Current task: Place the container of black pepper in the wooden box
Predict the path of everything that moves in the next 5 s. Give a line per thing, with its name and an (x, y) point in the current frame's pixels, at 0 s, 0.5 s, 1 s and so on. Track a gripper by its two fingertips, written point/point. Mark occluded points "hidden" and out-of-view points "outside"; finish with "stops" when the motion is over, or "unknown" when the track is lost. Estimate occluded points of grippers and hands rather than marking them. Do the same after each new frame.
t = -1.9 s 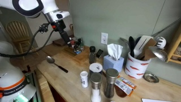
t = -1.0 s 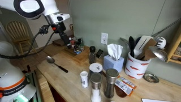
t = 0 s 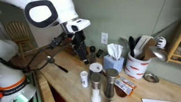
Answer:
black pepper grinder with steel top: (111, 83) (111, 83) (111, 83) (111, 83) (111, 84) (111, 85) (112, 76) (109, 58) (97, 31) (84, 20) (82, 20)
gripper: (88, 64)/(87, 56) (101, 71)/(100, 61) (110, 80)/(108, 69) (114, 84)/(112, 72) (114, 83)/(113, 75) (114, 85)/(113, 77) (115, 76)/(113, 68) (113, 53)/(109, 48) (98, 22)/(94, 22) (82, 10)/(78, 13) (83, 12)/(79, 14)

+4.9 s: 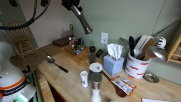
black pepper grinder with steel top: (82, 20) (82, 22) (81, 24) (81, 27) (82, 33) (83, 37) (84, 38) (84, 40) (84, 42) (85, 43) (85, 44)
gripper: (83, 12)/(79, 14) (83, 10)/(79, 12) (83, 14)/(78, 16) (83, 21)/(78, 22) (84, 28)/(79, 29) (84, 32)/(80, 33) (86, 33)/(81, 33) (86, 35)/(82, 35) (86, 38)/(82, 38) (86, 40)/(82, 39) (88, 40)/(84, 39)

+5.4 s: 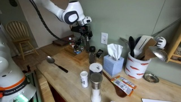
gripper: (90, 39)/(86, 39) (91, 40)/(87, 39) (91, 40)/(87, 40) (91, 41)/(88, 40) (92, 40)/(87, 39) (92, 39)/(86, 38) (91, 42)/(86, 40) (90, 42)/(83, 40) (86, 44)/(83, 42) (85, 45)/(85, 45) (87, 46)/(87, 45)

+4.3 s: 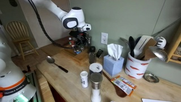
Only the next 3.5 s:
gripper: (85, 45)/(84, 44) (86, 45)/(86, 45) (88, 46)/(88, 46) (89, 46)/(89, 46) (88, 47)/(88, 47) (88, 49)/(88, 49) (87, 44)/(85, 43) (77, 36)/(69, 33)

